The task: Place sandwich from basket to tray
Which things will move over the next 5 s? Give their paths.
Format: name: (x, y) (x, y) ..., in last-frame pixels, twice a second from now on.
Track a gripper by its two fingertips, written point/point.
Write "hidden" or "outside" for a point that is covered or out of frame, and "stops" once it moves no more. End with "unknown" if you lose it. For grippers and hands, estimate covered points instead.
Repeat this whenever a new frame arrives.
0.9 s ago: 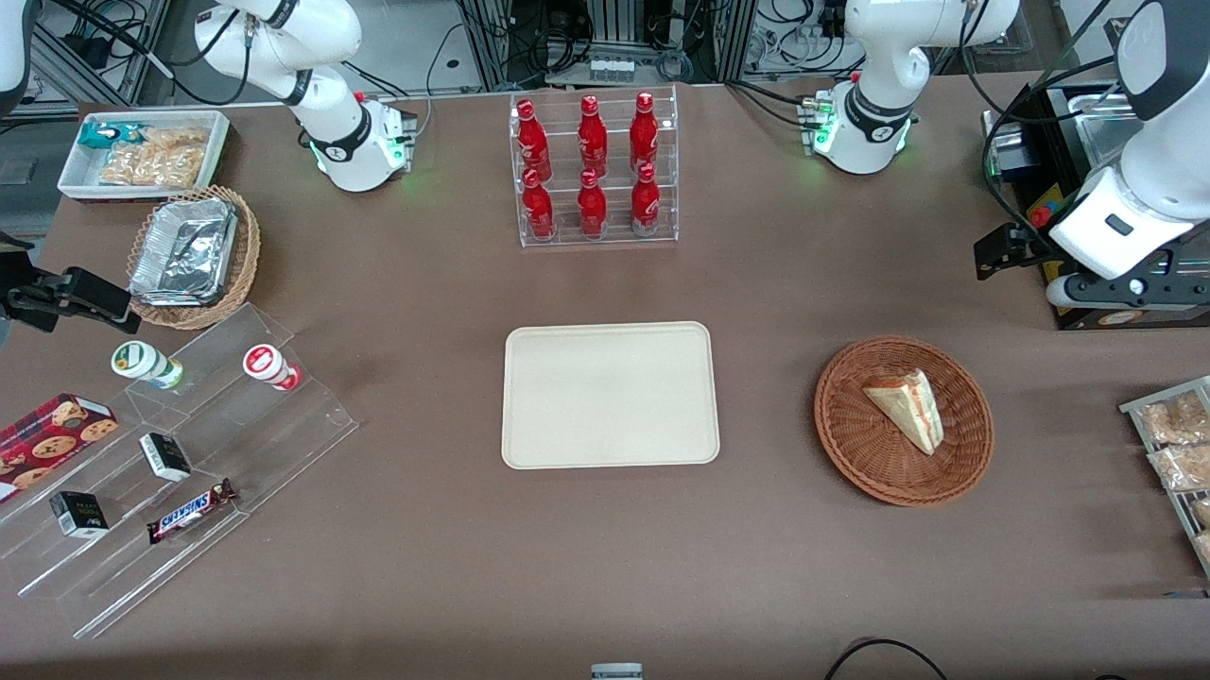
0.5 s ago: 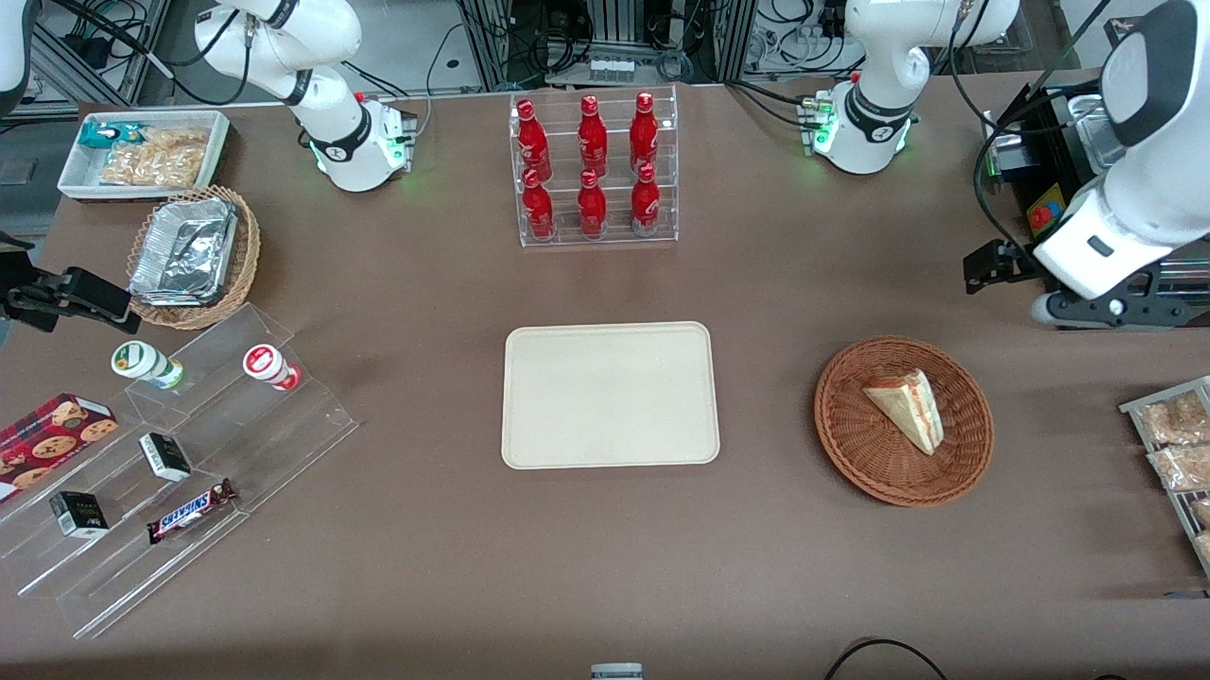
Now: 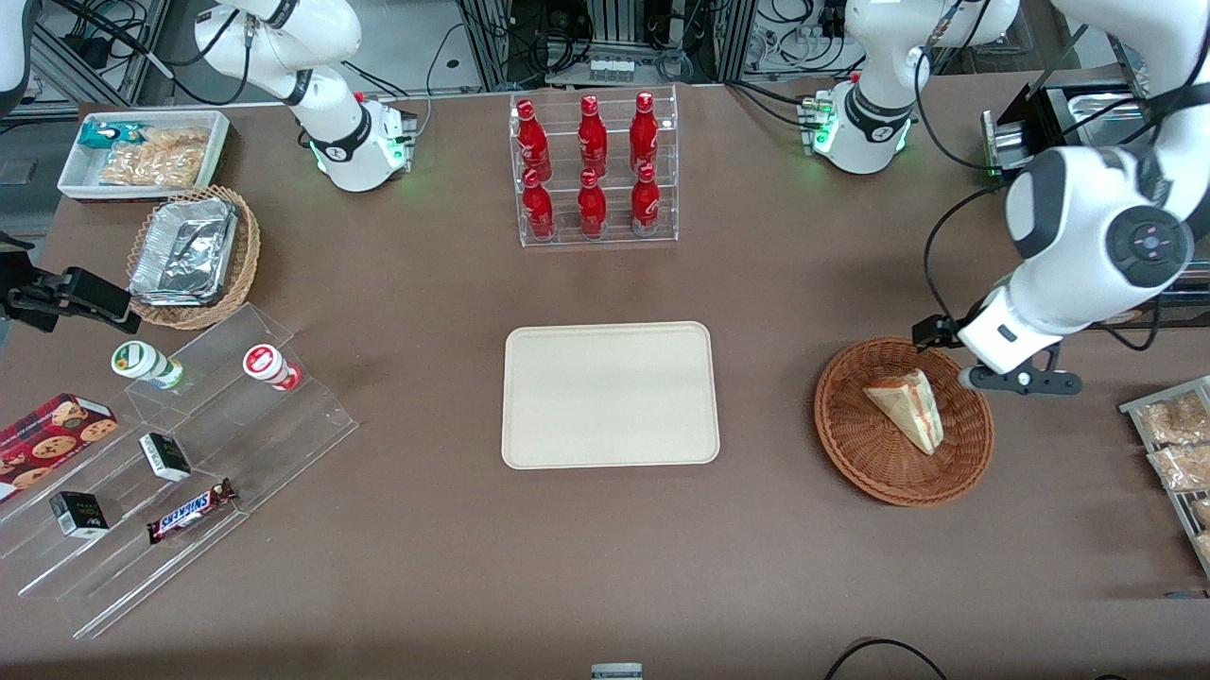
triangular sandwich: (909, 406) (909, 406) (909, 406) (900, 407) (879, 409) (809, 407) (708, 402) (631, 397) (611, 395) stops
gripper: (922, 348)/(984, 352) (897, 380)/(951, 371) (896, 417)/(932, 385) (895, 412)/(912, 393) (899, 390)/(907, 386) (793, 394)/(802, 392) (684, 387)/(692, 386) (622, 378)/(630, 377) (604, 381)/(620, 378) (587, 374)/(639, 366) (667, 383)/(720, 361)

